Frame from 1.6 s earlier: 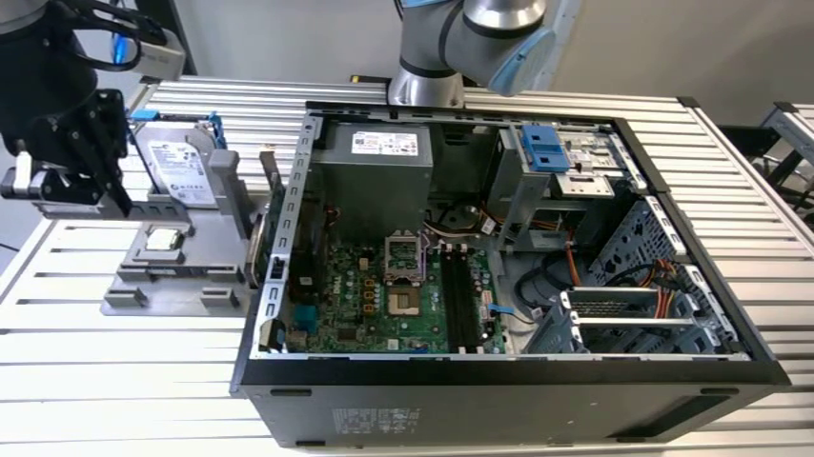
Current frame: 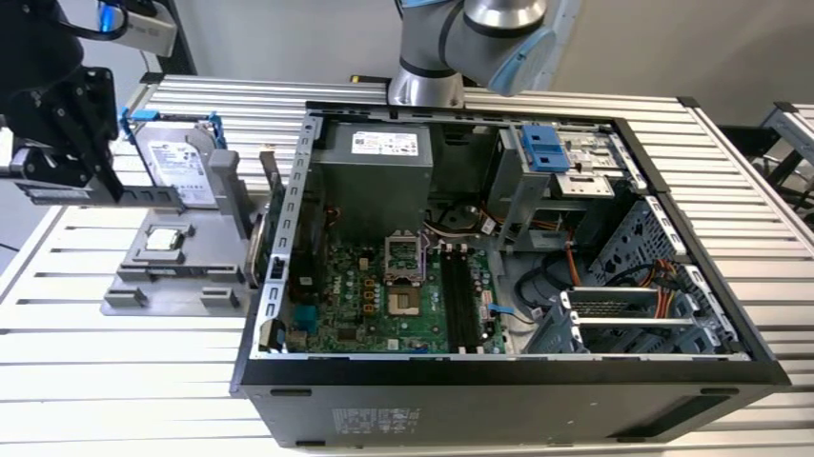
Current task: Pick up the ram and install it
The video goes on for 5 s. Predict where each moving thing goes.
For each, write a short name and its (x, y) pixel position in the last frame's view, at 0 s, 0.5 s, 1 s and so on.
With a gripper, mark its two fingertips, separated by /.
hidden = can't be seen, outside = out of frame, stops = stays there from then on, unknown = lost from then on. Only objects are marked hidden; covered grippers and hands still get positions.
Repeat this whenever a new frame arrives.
RAM stick: (99, 197) (97, 192) (94, 188) (91, 183) (94, 182) (101, 182) (111, 181) (129, 181) (147, 181) (165, 180) (182, 181)
gripper: (111, 196)/(111, 196) (109, 193)/(109, 193) (107, 190)/(107, 190) (103, 184)/(103, 184) (101, 181)/(101, 181) (102, 181)/(102, 181) (119, 181)/(119, 181) (137, 182)/(137, 182) (155, 182)/(155, 182) (173, 182)/(173, 182) (191, 183)/(191, 183)

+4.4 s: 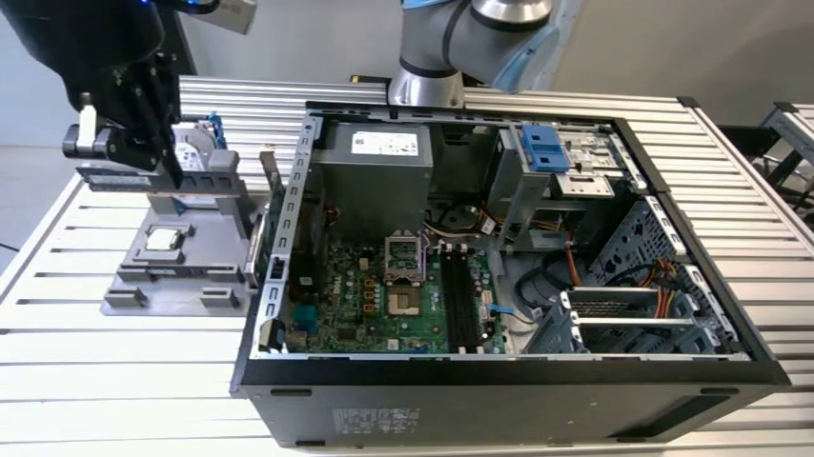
RAM stick: (161, 180) (178, 181) (195, 181) (212, 182) (229, 183) (247, 183) (266, 183) (284, 183) (303, 184) (322, 184) (341, 184)
gripper: (170, 182)/(170, 182) (188, 183)/(188, 183) (206, 183)/(206, 183) (224, 183)/(224, 183) (242, 183)/(242, 183) (258, 184)/(258, 184) (276, 184)/(276, 184) (295, 184)/(295, 184) (313, 185)/(313, 185) (330, 185)/(330, 185) (348, 185)/(348, 185)

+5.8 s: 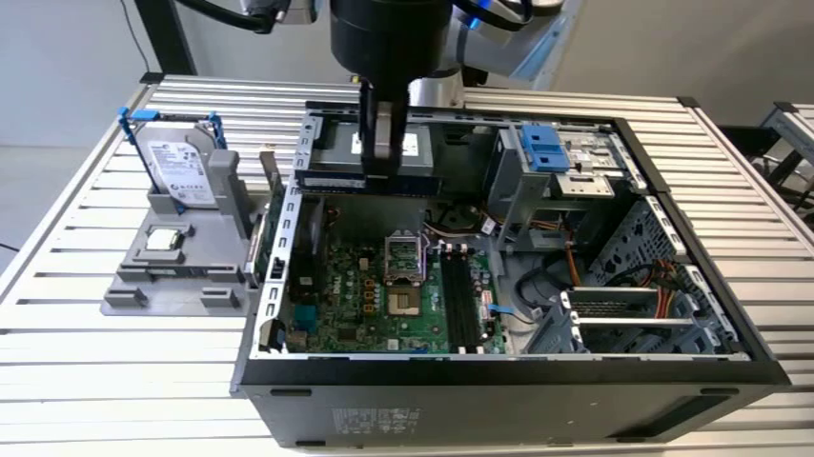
RAM stick: (369, 184) (385, 184) (402, 184) (419, 184) (434, 184) (444, 183) (457, 182) (473, 182) (479, 181) (483, 180) (487, 179)
gripper: (377, 186)/(377, 186) (394, 186)/(394, 186) (411, 186)/(411, 186) (426, 186)/(426, 186) (439, 186)/(439, 186) (449, 185)/(449, 185) (461, 184)/(461, 184) (475, 184)/(475, 184) (489, 181)/(489, 181) (499, 180)/(499, 180) (499, 179)/(499, 179)

